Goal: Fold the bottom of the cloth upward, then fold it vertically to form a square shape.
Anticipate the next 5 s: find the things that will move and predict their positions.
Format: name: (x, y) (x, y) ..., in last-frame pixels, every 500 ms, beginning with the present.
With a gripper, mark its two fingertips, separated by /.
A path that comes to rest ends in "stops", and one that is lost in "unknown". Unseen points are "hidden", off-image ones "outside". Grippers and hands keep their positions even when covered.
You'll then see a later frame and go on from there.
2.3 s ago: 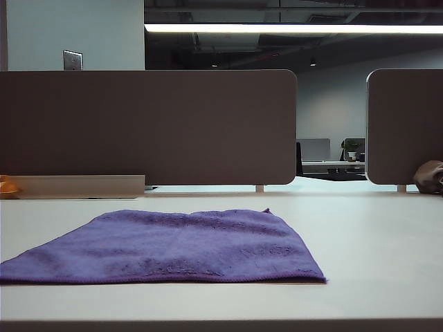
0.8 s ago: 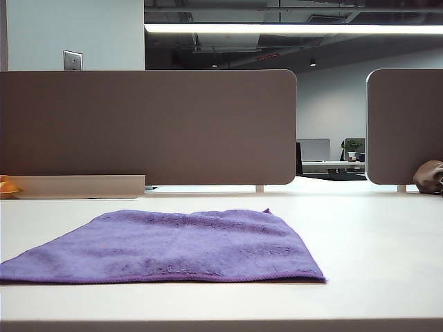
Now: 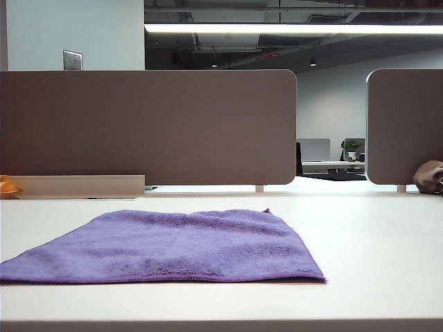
robot's left gripper: outside outside outside outside (74, 80)/(75, 79) (71, 108)/(73, 107) (50, 169)/(61, 163) (13, 220)/(26, 213) outside/(5, 237) outside outside
robot's right gripper: outside outside outside outside (306, 84)/(313, 89) (296, 121)/(303, 126) (315, 159)/(332, 173) (302, 222)/(329, 243) (310, 234)/(338, 256) (309, 238)/(338, 265) (307, 240)/(335, 264)

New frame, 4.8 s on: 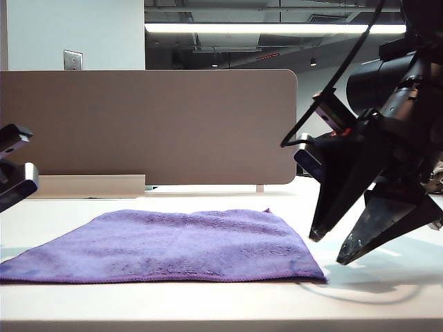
purple cloth: (174, 246) (174, 246) (174, 246) (174, 246) (174, 246) (174, 246) (173, 246) (172, 246) (171, 246) (168, 246) (156, 242)
robot's left gripper: outside outside outside outside outside/(6, 284) outside/(11, 281) outside/(9, 282) outside/(8, 283) outside/(4, 285) outside/(0, 290) (14, 287)/(16, 285)
robot's right gripper: (304, 235)/(332, 261) (307, 240)/(336, 265) (309, 245)/(337, 266) (300, 251)/(328, 275) (279, 231)/(318, 270) (288, 240)/(330, 277) (282, 240)/(324, 277) (283, 263)/(300, 279) (264, 245)/(295, 275) (273, 256)/(283, 265) (268, 248)/(272, 252)

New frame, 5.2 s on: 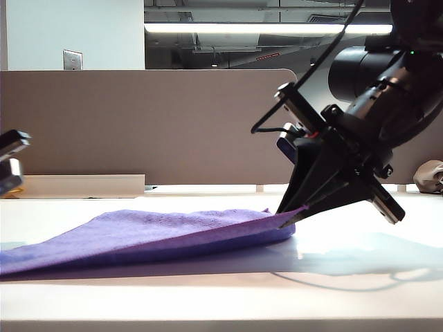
purple cloth: (151, 240) (166, 228) (176, 220) (173, 220) (172, 221) (170, 220) (169, 219) (168, 217) (169, 218) (167, 216) (166, 214)
robot's left gripper: outside outside outside outside outside outside outside outside/(1, 167) (6, 161)/(9, 159) (17, 146)/(19, 145) (22, 138)/(24, 137)
robot's right gripper: (267, 222)/(271, 226) (309, 230)/(313, 235) (323, 205)/(328, 210) (312, 198)/(317, 203) (311, 197)/(315, 202) (297, 185)/(301, 190) (296, 185)/(300, 190) (296, 185)/(301, 190) (295, 184)/(299, 189) stops

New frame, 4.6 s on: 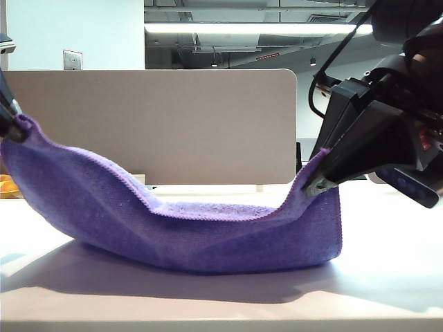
purple cloth: (166, 215) (166, 214) (167, 213) (170, 211) (172, 208) (175, 201) (180, 198) (183, 204) (187, 209) (185, 207) (184, 206)
robot's left gripper: (20, 142)/(22, 141) (22, 138)/(24, 137) (22, 139)/(24, 138) (22, 139)/(24, 138) (21, 141)/(23, 140) (23, 138)/(25, 137) (44, 127)/(45, 126) (65, 129)/(66, 128) (83, 151)/(83, 150) (92, 133)/(92, 132) (92, 133)/(92, 132)
robot's right gripper: (295, 185)/(299, 188) (294, 183)/(298, 186) (304, 195)/(307, 198) (336, 216)/(339, 219) (282, 169)/(284, 172) (256, 131)/(257, 134) (256, 135)/(258, 137) (256, 148)/(256, 150) (283, 156)/(284, 158) (277, 158)/(278, 160) (277, 159)/(278, 161)

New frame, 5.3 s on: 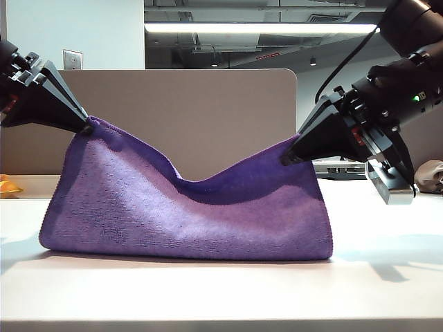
purple cloth: (184, 206) (184, 206) (184, 206) (184, 207) (182, 222) (176, 241) stops
robot's left gripper: (92, 133)/(92, 132) (92, 133)/(92, 132) (92, 133)/(92, 132) (83, 141)/(83, 140) (68, 159)/(69, 152) (80, 145)/(80, 142) (85, 138)/(85, 137) (85, 138)/(85, 137) (99, 102)/(100, 100) (113, 84)/(113, 82) (110, 90)/(111, 89)
robot's right gripper: (277, 159)/(278, 161) (277, 159)/(278, 161) (277, 159)/(278, 161) (288, 168)/(288, 170) (296, 171)/(296, 183) (288, 167)/(288, 172) (282, 158)/(282, 160) (282, 158)/(282, 160) (272, 125)/(272, 128) (252, 52)/(252, 56) (251, 56)/(251, 60)

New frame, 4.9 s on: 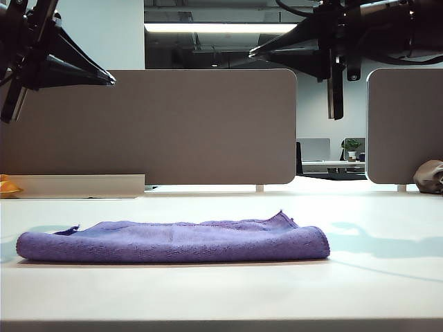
purple cloth: (176, 241) (176, 241) (176, 241) (176, 241) (176, 241) (176, 241) (174, 241) (162, 237) (153, 222) (132, 219) (123, 218)
robot's left gripper: (113, 83)/(114, 81) (68, 127)/(69, 127) (57, 124)/(58, 124) (55, 159)/(57, 159) (57, 163)/(63, 159) (58, 162)/(60, 161) (57, 167)/(59, 166) (68, 208)/(69, 207) (72, 214)/(74, 213) (87, 175)/(88, 174) (49, 134)/(50, 133)
robot's right gripper: (251, 48)/(251, 52) (267, 111)/(268, 114) (303, 151)/(321, 164) (294, 181)/(335, 212) (277, 211)/(322, 247) (276, 220)/(322, 256) (287, 240)/(303, 252) (251, 198)/(257, 205) (182, 140)/(188, 148) (117, 143)/(123, 152) (66, 151)/(72, 161)

